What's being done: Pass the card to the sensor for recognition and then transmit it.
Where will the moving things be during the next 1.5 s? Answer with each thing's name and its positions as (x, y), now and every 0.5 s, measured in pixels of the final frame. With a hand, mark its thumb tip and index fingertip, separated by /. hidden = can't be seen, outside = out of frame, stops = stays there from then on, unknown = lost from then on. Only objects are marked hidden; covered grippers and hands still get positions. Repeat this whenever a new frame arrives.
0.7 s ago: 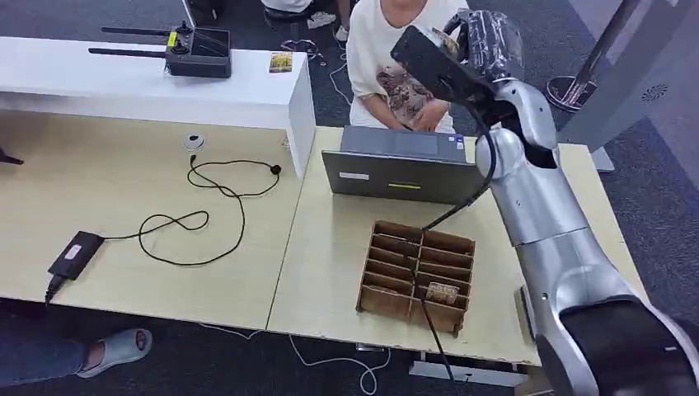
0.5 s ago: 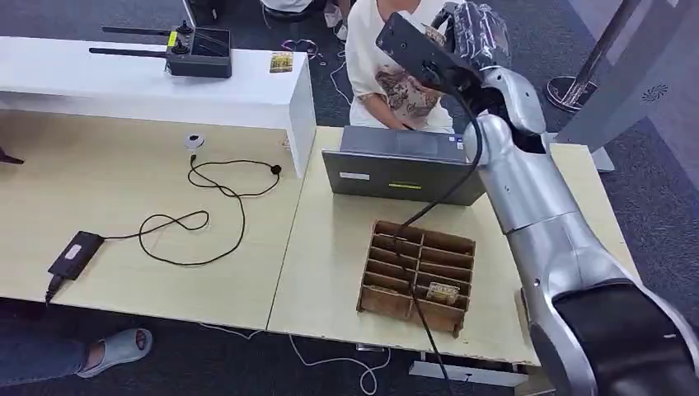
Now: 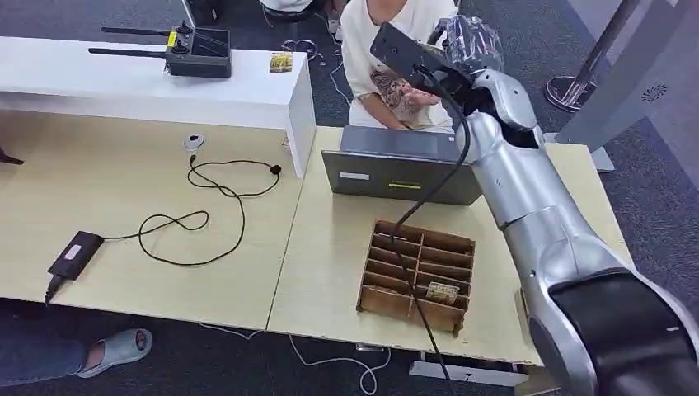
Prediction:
small yellow printed card: (433, 56) (441, 57) (449, 58) (458, 59)
five-fingered robot hand: (437, 63)/(430, 43) (443, 63)/(449, 38) (449, 63)/(468, 33) (454, 63)/(487, 28)
human hand on the right: (410, 89)/(402, 95) (422, 81)/(414, 87) (435, 73)/(426, 79) (448, 66)/(438, 71)

